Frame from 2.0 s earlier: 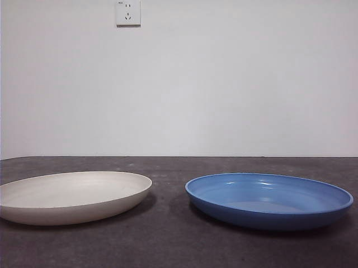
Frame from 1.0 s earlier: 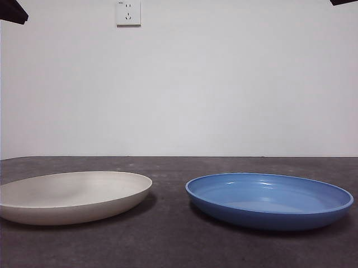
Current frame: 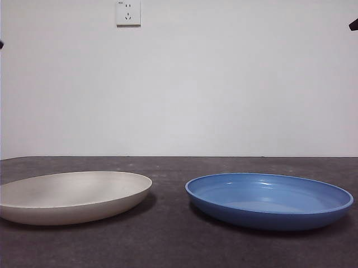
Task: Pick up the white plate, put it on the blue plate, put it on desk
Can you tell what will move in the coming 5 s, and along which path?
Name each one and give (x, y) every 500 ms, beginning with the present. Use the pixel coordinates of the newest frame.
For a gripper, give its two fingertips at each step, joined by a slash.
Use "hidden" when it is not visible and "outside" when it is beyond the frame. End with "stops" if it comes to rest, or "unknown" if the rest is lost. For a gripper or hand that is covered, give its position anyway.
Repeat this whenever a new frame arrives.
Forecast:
white plate: (73, 198) (73, 198) (73, 198) (73, 198) (73, 198) (73, 198) (77, 194) (101, 171) (163, 146) (234, 152) (266, 164)
left gripper: (2, 46)/(0, 74) (44, 49)/(0, 77) (45, 113)/(0, 141) (49, 152)/(0, 178) (49, 165)/(3, 185) (39, 178)/(11, 185) (29, 188)/(20, 187) (47, 166)/(40, 167) (103, 139)/(97, 141) (164, 144)/(158, 147) (193, 155)/(186, 157)

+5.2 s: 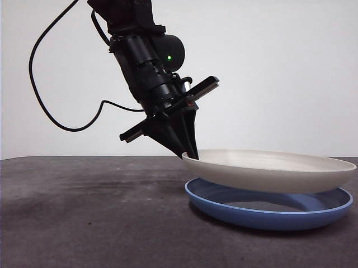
white plate: (269, 170) (271, 177) (268, 188) (268, 191) stops
left gripper: (196, 160)/(189, 161) (203, 161)/(192, 161) (213, 160)/(190, 165) (214, 130)/(172, 150) (203, 84)/(150, 112) (180, 0)/(128, 20) outside outside outside outside outside
right gripper: outside outside outside outside outside outside outside (339, 23)/(357, 59) (312, 112)/(357, 149) (297, 162)/(352, 198) (300, 175)/(342, 198)

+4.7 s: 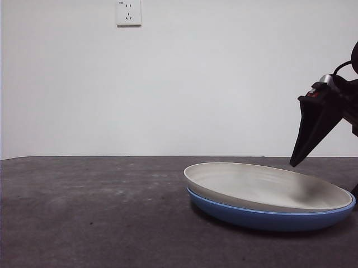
white plate: (268, 191) (266, 192) (262, 192) (235, 159) (185, 147) (171, 176) (168, 192) stops
blue plate: (271, 203) (270, 203) (267, 205) (238, 170) (188, 159) (174, 188) (171, 204) stops
right gripper: (293, 166)/(348, 199) (305, 180)/(338, 197) (320, 195)/(338, 198) (295, 165)/(309, 164) (250, 155)/(264, 153) (239, 182)/(252, 182) (233, 196)/(249, 199) (220, 167)/(260, 190) (237, 67)/(294, 112) outside outside

